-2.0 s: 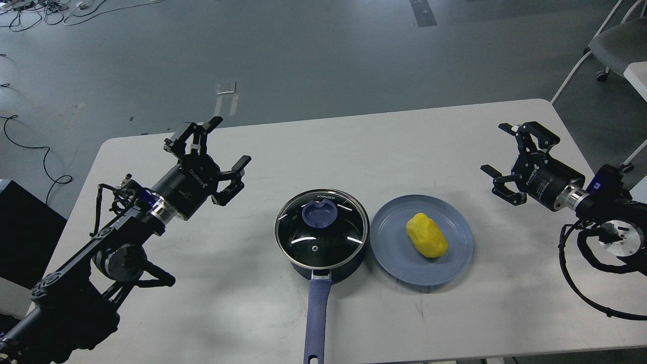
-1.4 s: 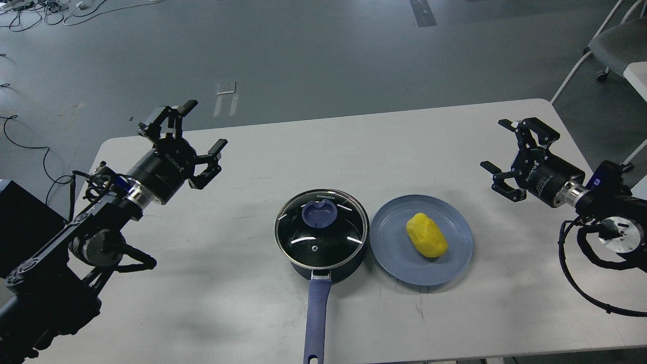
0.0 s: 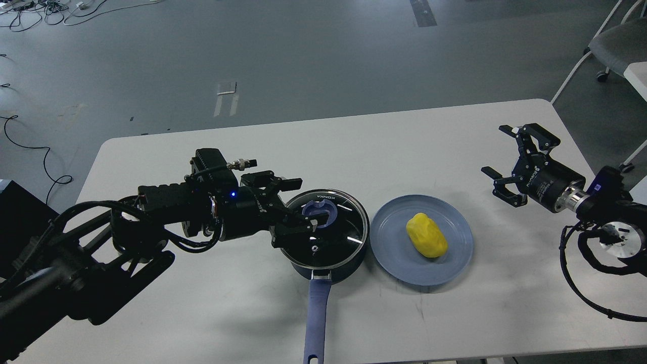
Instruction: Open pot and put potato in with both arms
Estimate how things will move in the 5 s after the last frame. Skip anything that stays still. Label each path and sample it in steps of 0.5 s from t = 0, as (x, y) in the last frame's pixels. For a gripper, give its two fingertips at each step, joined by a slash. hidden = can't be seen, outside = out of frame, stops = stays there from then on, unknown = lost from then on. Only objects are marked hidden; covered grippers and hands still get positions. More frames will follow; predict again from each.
glass lid with blue knob: (321, 229) (321, 229) (321, 229) (324, 226) (271, 205) (223, 223) (211, 243) (213, 247) (210, 252) stops
robot's left gripper: (329, 216)/(306, 184) (332, 225)/(309, 195) (340, 232)/(317, 202) (338, 223)/(328, 210) (294, 193)/(283, 177) (226, 231)/(215, 218) (220, 244)/(206, 230) (222, 248)/(205, 234) (218, 255)/(192, 234) (208, 179)/(181, 173) (158, 45)/(179, 84)
robot's right gripper: (504, 126)/(486, 164) (502, 130)/(485, 169) (501, 131)/(484, 169) (502, 131)/(484, 169) (502, 131)/(484, 169) (502, 131)/(485, 169) (503, 131)/(485, 169) (502, 132)/(484, 170) (499, 133)/(483, 171) (502, 124)/(487, 163) (447, 117)/(468, 136)

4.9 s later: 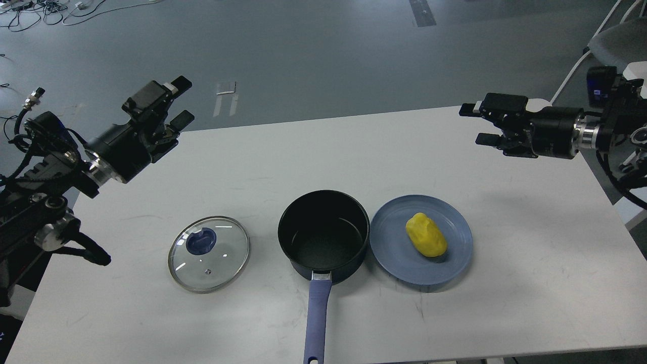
yellow potato: (427, 236) (427, 236) (427, 236) (427, 236) (426, 236) (412, 233) (373, 230) (334, 227) (330, 228) (328, 236) (321, 230)
robot's left gripper: (177, 66)/(186, 100) (158, 30)/(191, 73) (158, 25)/(193, 69) (157, 22)/(193, 67) (154, 19)/(191, 64) stops
robot's right gripper: (459, 109)/(475, 135) (421, 195)/(449, 179) (426, 242)/(448, 216) (421, 243)/(444, 217) (418, 248)/(434, 228) (420, 229)/(427, 222) (354, 191)/(362, 184) (314, 233)/(322, 226) (322, 235)/(340, 221) (321, 234)/(344, 215) (312, 189)/(341, 173)

